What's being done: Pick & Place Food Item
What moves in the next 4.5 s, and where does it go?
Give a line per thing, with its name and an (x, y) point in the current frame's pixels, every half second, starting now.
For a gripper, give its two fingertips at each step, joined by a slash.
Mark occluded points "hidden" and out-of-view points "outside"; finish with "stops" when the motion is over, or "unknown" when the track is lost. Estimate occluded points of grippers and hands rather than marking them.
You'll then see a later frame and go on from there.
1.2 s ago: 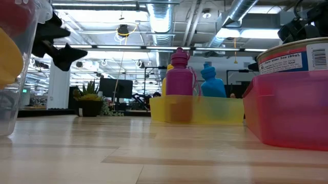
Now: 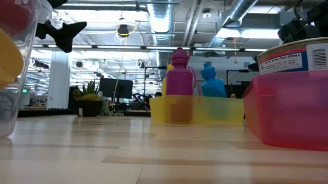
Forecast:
robot's left gripper: (87, 24)/(69, 2) (89, 30)/(72, 9) (85, 18)/outside stops
robot's right gripper: (253, 62)/(248, 69) (253, 62)/(248, 69) (253, 57)/(248, 65) stops

